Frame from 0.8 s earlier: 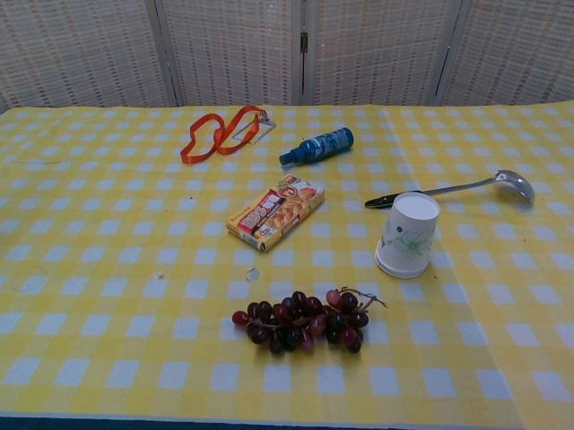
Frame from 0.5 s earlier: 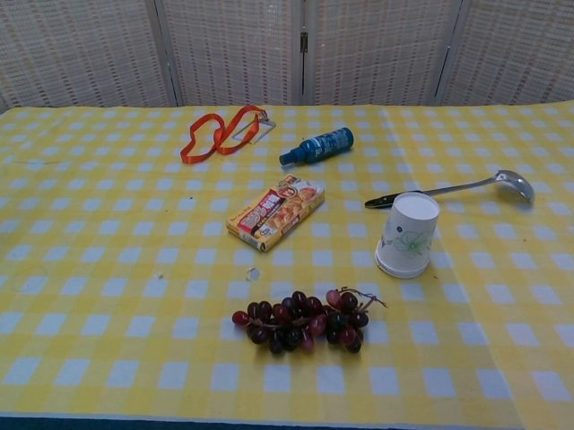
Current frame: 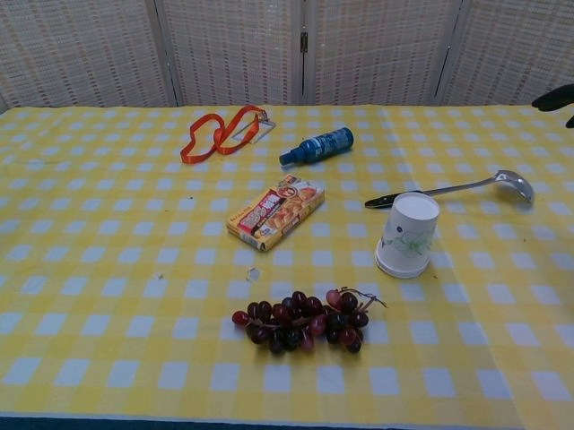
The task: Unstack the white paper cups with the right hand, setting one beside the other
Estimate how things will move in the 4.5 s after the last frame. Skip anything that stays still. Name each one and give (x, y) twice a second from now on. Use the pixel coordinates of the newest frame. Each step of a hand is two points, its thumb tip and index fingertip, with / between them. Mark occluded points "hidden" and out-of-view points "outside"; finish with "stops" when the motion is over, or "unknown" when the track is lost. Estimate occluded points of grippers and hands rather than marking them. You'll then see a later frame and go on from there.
white paper cup with green flower: (408, 234) (408, 234) (408, 234) (408, 234) (407, 225) (452, 177) (483, 174) (473, 228) (468, 236) (467, 237)
five-fingered robot hand: (572, 184)/(533, 105) (474, 226)/(414, 159) (436, 221)/(392, 183) (427, 223)/(388, 198) (425, 214)/(391, 192) (479, 164)/(440, 140) (513, 162)/(473, 135) (499, 219)/(463, 193) (502, 223)/(459, 176) outside

